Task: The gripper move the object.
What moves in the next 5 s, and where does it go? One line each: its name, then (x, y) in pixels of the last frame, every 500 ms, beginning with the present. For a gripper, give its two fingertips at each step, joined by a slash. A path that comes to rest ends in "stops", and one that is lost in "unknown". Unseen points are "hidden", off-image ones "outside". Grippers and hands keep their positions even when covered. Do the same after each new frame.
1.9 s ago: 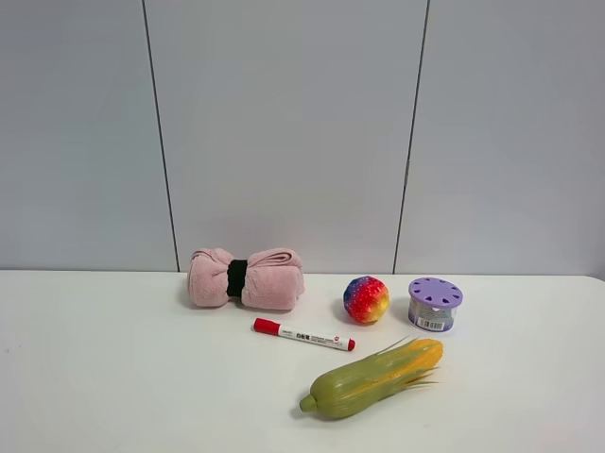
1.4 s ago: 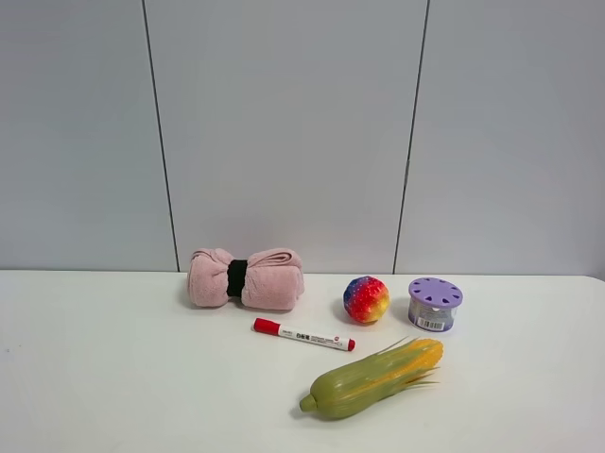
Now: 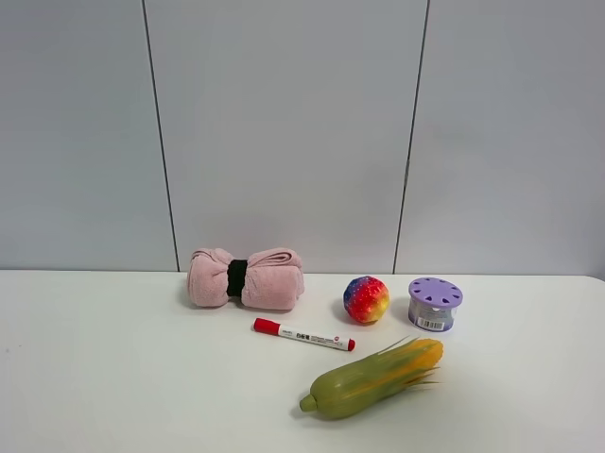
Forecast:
multicolored ball: (366, 299) (366, 299) (366, 299) (366, 299) (366, 299) (367, 299) (366, 300) (362, 249) (284, 245) (240, 294) (238, 348)
black robot gripper: outside (585, 153)/(599, 148) (396, 227)/(463, 221) (344, 261)/(407, 257) (339, 287)/(400, 282) (334, 298)/(393, 293) (337, 306)/(389, 301) (336, 259)/(385, 252) (258, 265)/(307, 245) (219, 321)/(262, 292) (222, 378)/(259, 344)

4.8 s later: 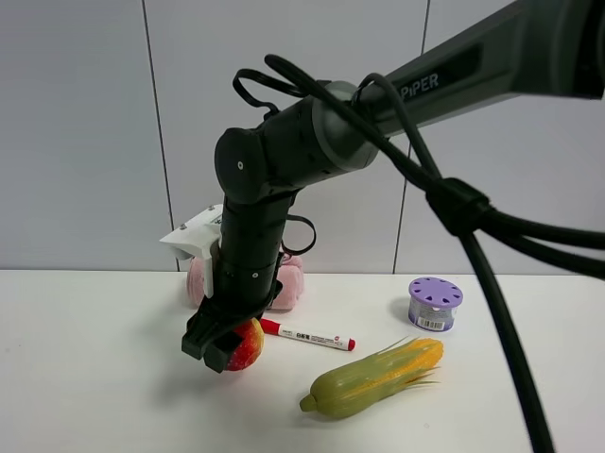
multicolored ball: (235, 343) (245, 360) (248, 365) (252, 363) stops
black robot gripper: (218, 372)/(256, 339) (231, 392)/(266, 355) (234, 397)/(268, 360) (240, 386)/(275, 344) (256, 251)/(297, 210) (275, 146)/(330, 109) outside outside outside outside outside

